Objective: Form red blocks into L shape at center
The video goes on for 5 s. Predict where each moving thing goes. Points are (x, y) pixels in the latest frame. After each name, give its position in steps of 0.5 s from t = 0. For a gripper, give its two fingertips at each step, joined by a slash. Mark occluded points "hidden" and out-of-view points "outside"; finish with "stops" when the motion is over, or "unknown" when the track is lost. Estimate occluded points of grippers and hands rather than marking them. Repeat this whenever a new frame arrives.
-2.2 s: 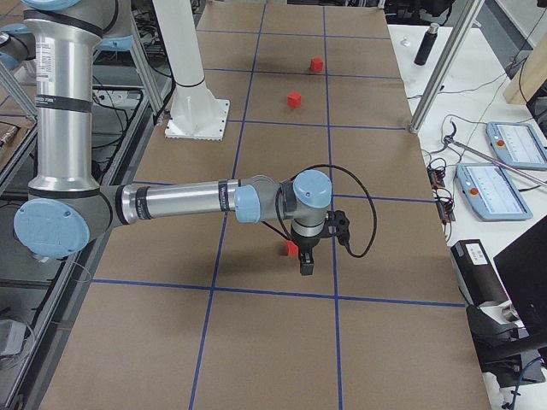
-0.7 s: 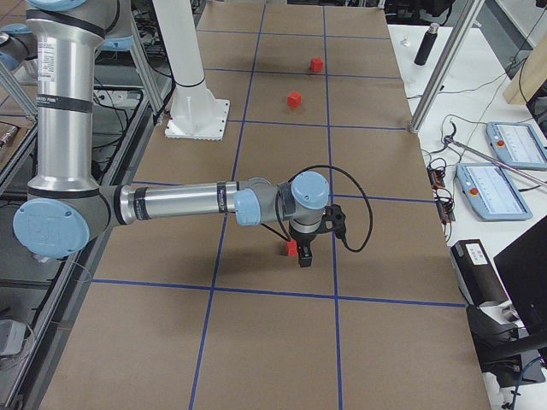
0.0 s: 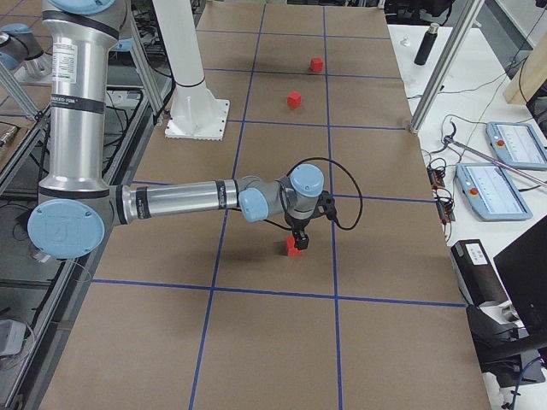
red block: (293, 247) (293, 247) (293, 247) (293, 247) (296, 211) (299, 174) (295, 144) (293, 131) (291, 118) stops
robot's right gripper: (289, 222)/(297, 246) (289, 225)/(298, 247) (287, 230)/(296, 252) (289, 235)/(298, 254) (294, 227)/(299, 239) (300, 172)/(302, 183) (296, 126)/(296, 135) (292, 109)/(292, 117) (292, 113)/(291, 120) stops

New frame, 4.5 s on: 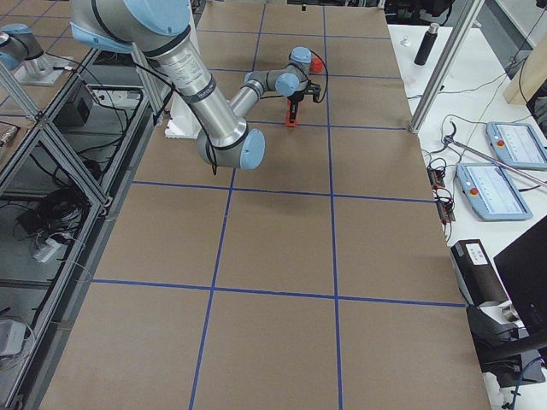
robot's left gripper: (301, 3)/(303, 10) (301, 3)/(303, 10) (301, 4)/(303, 10) (301, 3)/(303, 10) (301, 3)/(303, 9) (304, 5)/(305, 10) (306, 24)/(307, 26) (308, 49)/(306, 52) (304, 67)/(300, 72) (297, 77)/(290, 83) (294, 83)/(285, 90)
robot's right gripper: (292, 115)/(291, 122) (292, 114)/(291, 122) (293, 114)/(292, 121) (293, 115)/(292, 122) (293, 112)/(292, 124) (295, 105)/(294, 119) (301, 110)/(300, 126) (306, 130)/(306, 148) (312, 142)/(312, 160) (312, 152)/(312, 171) (309, 155)/(309, 174)

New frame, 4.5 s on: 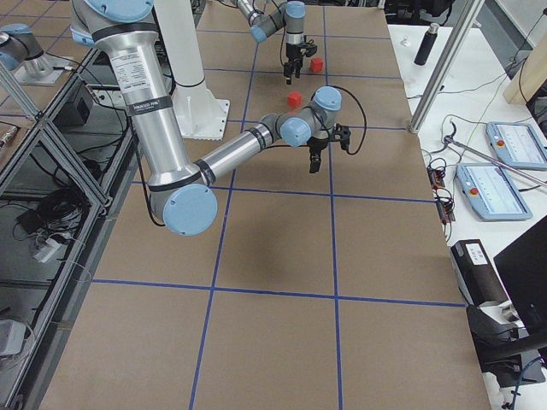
robot's left gripper: (297, 77)/(289, 83) (294, 83)/(285, 90) (298, 85)/(288, 94) (297, 89)/(287, 98) (298, 93)/(288, 102) (298, 95)/(293, 100) (304, 90)/(300, 97) (311, 100)/(309, 107) (311, 111)/(310, 118) (307, 114)/(306, 122) (306, 114)/(306, 121)

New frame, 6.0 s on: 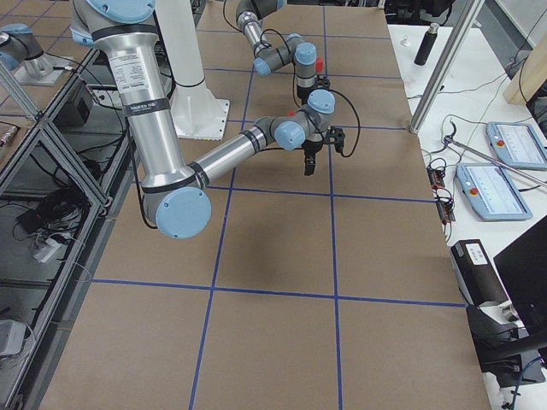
robot's left gripper: (305, 113)/(305, 120) (305, 113)/(305, 120) (305, 112)/(304, 120) (303, 112)/(303, 119) (301, 113)/(301, 121) (300, 114)/(300, 121) (300, 111)/(300, 121) (300, 106)/(299, 117) (301, 78)/(299, 88) (303, 52)/(303, 62) (307, 49)/(311, 58)

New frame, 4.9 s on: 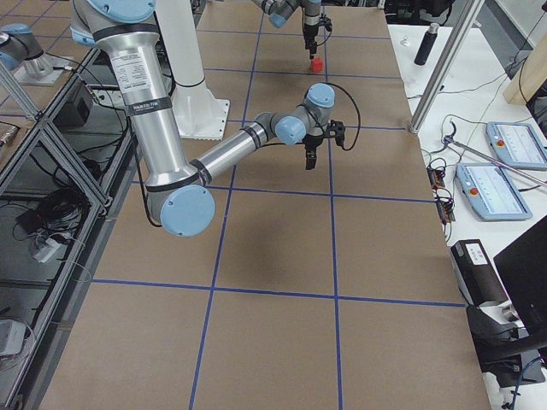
red block: (316, 65) (316, 65) (316, 65) (317, 65) (318, 62) (316, 55) (310, 73) (304, 91) hidden hidden hidden
robot's left gripper: (306, 48)/(310, 57) (310, 53)/(315, 61) (312, 56)/(318, 64) (312, 58)/(317, 65) (315, 59)/(319, 64) (313, 52)/(319, 56) (294, 72)/(303, 75) (296, 95)/(306, 98) (296, 100)/(306, 102) (298, 106)/(308, 107) (296, 108)/(306, 109)

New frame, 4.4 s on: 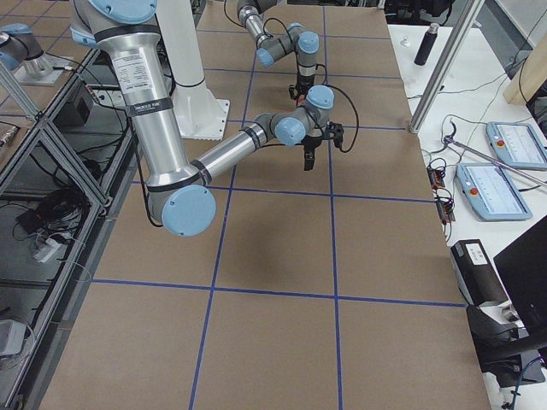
robot's left gripper: (297, 105)/(308, 106) (296, 108)/(307, 109) (296, 108)/(306, 110) (296, 109)/(306, 110) (296, 109)/(306, 110) (296, 109)/(306, 110) (294, 110)/(305, 111) (290, 108)/(308, 111) (291, 105)/(309, 108) (289, 100)/(307, 103) (286, 100)/(304, 104)

